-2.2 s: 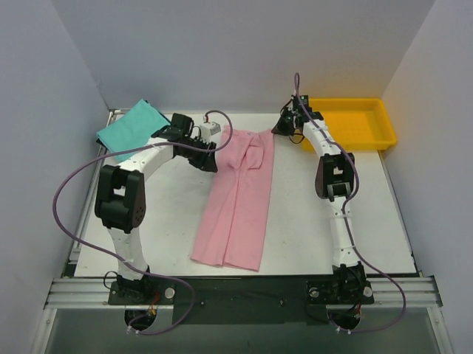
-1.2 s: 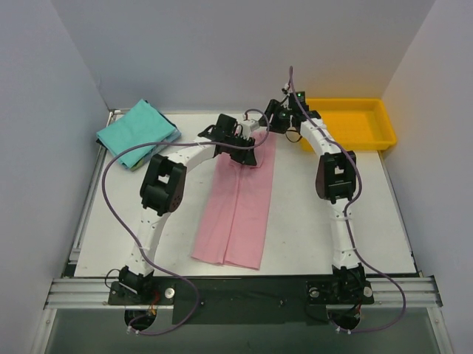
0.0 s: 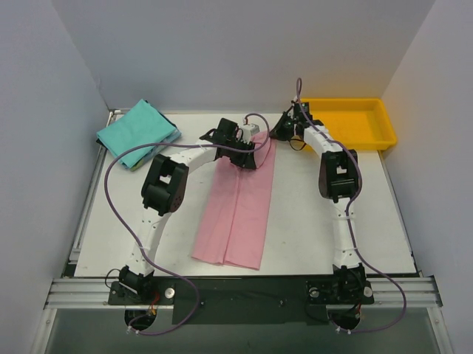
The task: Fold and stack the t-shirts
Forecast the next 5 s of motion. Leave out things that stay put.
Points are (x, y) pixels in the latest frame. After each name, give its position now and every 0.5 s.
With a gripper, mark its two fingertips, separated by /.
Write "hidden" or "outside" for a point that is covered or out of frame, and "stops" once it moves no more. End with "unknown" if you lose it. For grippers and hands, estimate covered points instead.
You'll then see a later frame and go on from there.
pink t-shirt: (239, 201) (239, 202) (239, 203) (239, 203) (239, 203) (240, 202) (242, 199) (242, 184) (244, 179) stops
robot's left gripper: (252, 166)/(256, 168) (256, 168)/(261, 171) (261, 149)/(267, 154) (207, 199)/(204, 213) (194, 246)/(184, 263) (201, 248)/(198, 253) (211, 248)/(211, 248) (217, 194)/(217, 194) (217, 187)/(217, 187) (214, 185)/(217, 189) (212, 173)/(213, 174)
robot's right gripper: (267, 135)/(269, 136) (268, 132)/(271, 134) (272, 124)/(282, 129) (266, 222)/(283, 222) (253, 263)/(269, 263) (255, 266)/(257, 266) (263, 257)/(265, 257) (266, 200)/(268, 200) (265, 184)/(267, 185) (268, 185)/(274, 188) (278, 176)/(280, 176)

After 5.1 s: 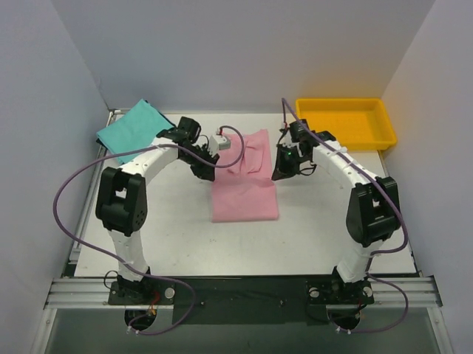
pink t-shirt: (244, 178) (244, 175) (245, 173) (245, 173) (246, 177) (247, 207) (249, 214) (252, 205) (256, 196) (256, 192) (256, 186)
robot's left gripper: (214, 179)/(215, 180) (218, 186)/(218, 186) (218, 174)/(222, 186) (222, 207)/(221, 224) (217, 220)/(217, 220) (209, 239)/(209, 239) (213, 218)/(213, 218) (220, 185)/(220, 185) (227, 174)/(227, 174) (232, 169)/(232, 169) (231, 162)/(231, 162)
robot's right gripper: (272, 179)/(274, 179) (267, 182)/(269, 182) (275, 187)/(288, 190) (271, 208)/(285, 213) (268, 214)/(270, 215) (275, 244)/(278, 245) (278, 226)/(280, 228) (276, 188)/(278, 190) (277, 178)/(281, 181) (287, 159)/(293, 163) (275, 173)/(277, 174)

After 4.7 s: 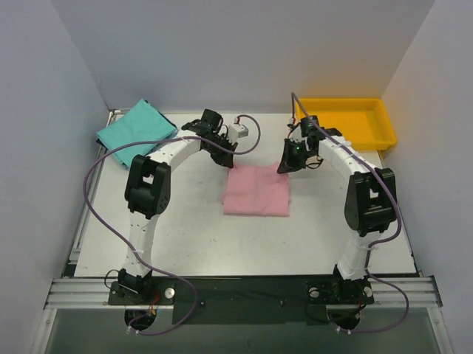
pink t-shirt: (256, 190) (255, 183) (253, 179) (253, 179) (257, 181) (260, 183) (264, 184) (254, 181) (229, 181) (216, 184) (212, 180)
robot's left gripper: (232, 166)/(232, 166) (230, 163)/(230, 163) (223, 144)/(231, 148) (234, 162)/(238, 164) (230, 161)/(235, 163) (223, 161)/(239, 163) (235, 177)/(247, 176) (241, 178)/(241, 178) (192, 184)/(192, 184) (170, 195)/(184, 189) (186, 154)/(200, 160)
robot's right gripper: (278, 171)/(280, 172) (276, 170)/(278, 170) (279, 158)/(282, 159) (276, 192)/(278, 193) (283, 204)/(285, 204) (285, 186)/(296, 191) (285, 189)/(296, 194) (289, 188)/(301, 194) (277, 187)/(290, 191) (248, 195)/(260, 197) (248, 184)/(250, 185)

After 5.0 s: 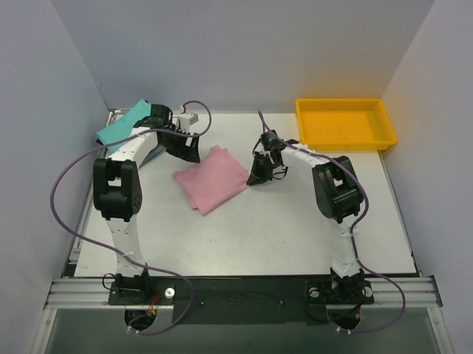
pink t-shirt: (212, 180) (211, 177) (214, 176) (197, 167) (180, 157) (163, 140) (150, 128) (144, 134) (138, 131) (135, 129) (134, 128)
robot's left gripper: (186, 156)/(200, 161) (192, 160)/(206, 166) (205, 168)/(206, 169) (196, 160)/(196, 160) (171, 141)/(171, 141) (161, 122)/(161, 122) (140, 111)/(140, 111) (128, 118)/(128, 118) (126, 116)/(126, 116) (111, 100)/(124, 113) (129, 134)/(140, 144)
robot's right gripper: (248, 183)/(250, 184) (245, 174)/(255, 177) (253, 178)/(263, 181) (275, 186)/(285, 190) (280, 187)/(291, 192) (283, 190)/(294, 195) (286, 191)/(297, 195) (287, 191)/(298, 195) (287, 191)/(298, 196) (287, 190)/(298, 194) (286, 194)/(296, 199)

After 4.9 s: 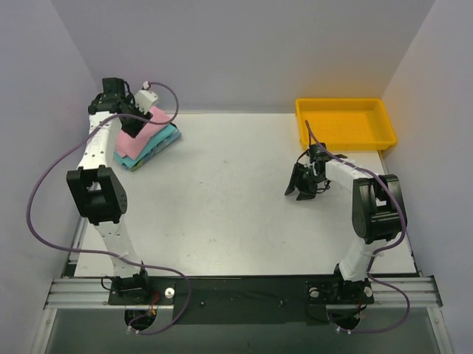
robot's left gripper: (129, 125)/(139, 134) (128, 149)/(138, 158) (128, 149)/(136, 156) (124, 153)/(124, 153) (118, 152)/(128, 166) (134, 117)/(134, 117) (162, 135)/(162, 135) (139, 110)/(139, 110) (143, 107)/(143, 107) (137, 99)/(137, 99) (129, 90)/(139, 94)
robot's right gripper: (286, 194)/(297, 199) (285, 194)/(295, 198) (284, 194)/(295, 198) (284, 194)/(295, 198) (284, 194)/(294, 198) (284, 194)/(294, 198) (284, 194)/(294, 199) (284, 193)/(294, 197) (286, 194)/(297, 199) (291, 190)/(303, 194) (314, 177)/(327, 182)

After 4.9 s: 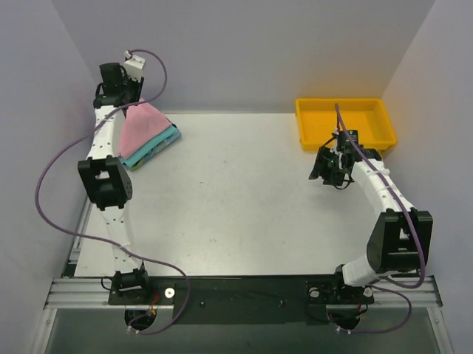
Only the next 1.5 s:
robot's left gripper: (130, 92)/(138, 95) (149, 168)/(165, 173) (149, 202)/(165, 204) (147, 200)/(163, 202)
robot's right gripper: (311, 178)/(323, 182) (320, 185)/(333, 190) (318, 191)/(331, 194) (318, 190)/(331, 193)

